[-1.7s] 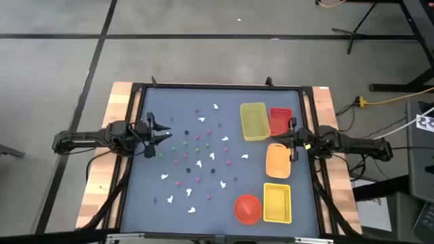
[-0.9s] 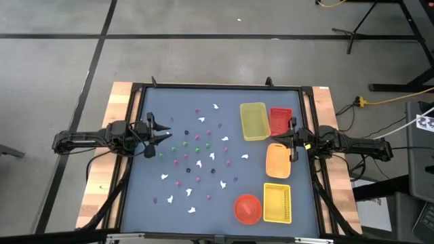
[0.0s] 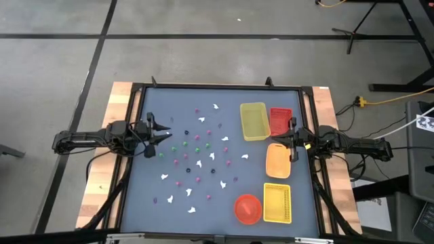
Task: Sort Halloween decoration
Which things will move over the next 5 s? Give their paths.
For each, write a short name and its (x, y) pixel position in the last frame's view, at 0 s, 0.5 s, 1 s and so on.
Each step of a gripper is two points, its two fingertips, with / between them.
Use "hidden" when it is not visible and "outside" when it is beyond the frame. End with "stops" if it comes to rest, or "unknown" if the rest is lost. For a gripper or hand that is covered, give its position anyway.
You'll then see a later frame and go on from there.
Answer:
robot's right gripper: (272, 138)/(272, 138) (277, 135)/(277, 132) (283, 135)/(281, 125) (266, 134)/(266, 123) (239, 141)/(238, 130) (228, 148)/(227, 138) (228, 153)/(226, 143) stops

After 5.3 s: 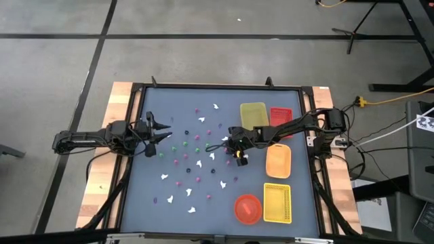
small pink ornament: (226, 149) (226, 149) (225, 148) (224, 145) hidden hidden hidden hidden hidden (250, 121) (250, 121)
robot's left gripper: (172, 128)/(172, 133) (172, 128)/(172, 133) (172, 128)/(172, 133) (172, 128)/(172, 133) (172, 127)/(172, 133) (172, 128)/(172, 133) (171, 126)/(171, 132) (169, 121)/(169, 127) (173, 119)/(174, 124) (185, 121)/(186, 126) (186, 123)/(188, 129)
robot's right gripper: (226, 153)/(225, 148) (225, 152)/(225, 149) (225, 150)/(225, 149) (225, 146)/(225, 144) (247, 130)/(247, 128) (253, 125)/(252, 122) (257, 128)/(256, 120) (257, 128)/(257, 120) (254, 129)/(255, 121) stops

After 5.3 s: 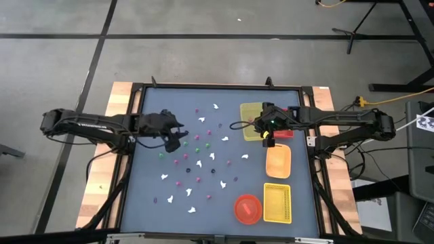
robot's left gripper: (185, 127)/(188, 134) (187, 134)/(189, 142) (186, 138)/(189, 145) (185, 140)/(188, 147) (185, 140)/(188, 147) (186, 141)/(187, 146) (185, 142)/(186, 145) (185, 142)/(186, 145) (186, 143)/(186, 144) (188, 143)/(188, 143) (194, 139)/(194, 140)

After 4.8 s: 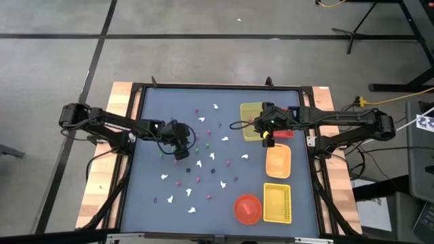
small green ornament: hidden (205, 133) (209, 136) (212, 139) (214, 140) (214, 139) (214, 138) (214, 138) (215, 139) (234, 146) (258, 154)
robot's left gripper: (190, 141)/(190, 142) (205, 133)/(205, 133) (210, 128)/(210, 129) (213, 141)/(213, 142) (213, 139)/(213, 140) (213, 139)/(213, 140) (213, 138)/(213, 139) stops
robot's right gripper: (254, 130)/(254, 122) (242, 132)/(241, 123) (231, 130)/(230, 121) (231, 130)/(230, 121) (226, 135)/(226, 127) (219, 143)/(217, 135) (215, 145)/(213, 136) (215, 143)/(213, 138) (215, 142)/(214, 140) (233, 148)/(233, 146) (271, 157)/(271, 156)

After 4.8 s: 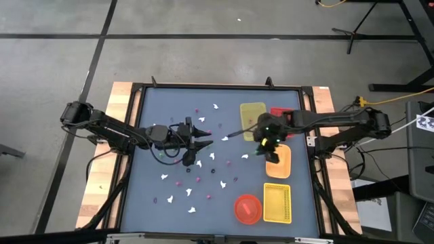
small green ornament: (255, 152) (262, 156) (269, 160) stops
robot's left gripper: (213, 135)/(213, 142) (213, 135)/(213, 142) (213, 135)/(213, 142) (213, 135)/(213, 142) (212, 128)/(213, 134) (207, 125)/(209, 131) (200, 130)/(202, 136) (198, 133)/(201, 138) (198, 134)/(200, 139) stops
robot's right gripper: (258, 155)/(258, 153) (273, 158)/(273, 156) (274, 159)/(273, 154) (273, 157)/(273, 150) (273, 157)/(272, 150) (269, 155)/(268, 147) (255, 149)/(254, 141) (249, 147)/(248, 139) stops

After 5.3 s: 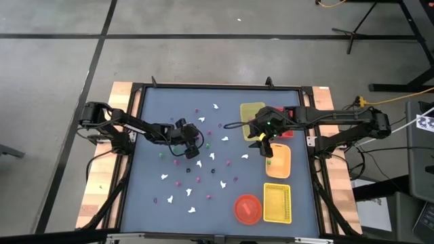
small pink ornament: (197, 137) (197, 137) (204, 131) (211, 125) (227, 120) (243, 120) (252, 123) stops
robot's left gripper: (198, 137)/(199, 138) (199, 137)/(199, 138) (203, 134)/(203, 134) (214, 125)/(215, 126) (228, 121)/(228, 122) (250, 117)/(250, 118) (253, 123)/(253, 124) (252, 121)/(254, 126) (252, 118)/(254, 124) (238, 120)/(240, 126) (220, 133)/(221, 139)

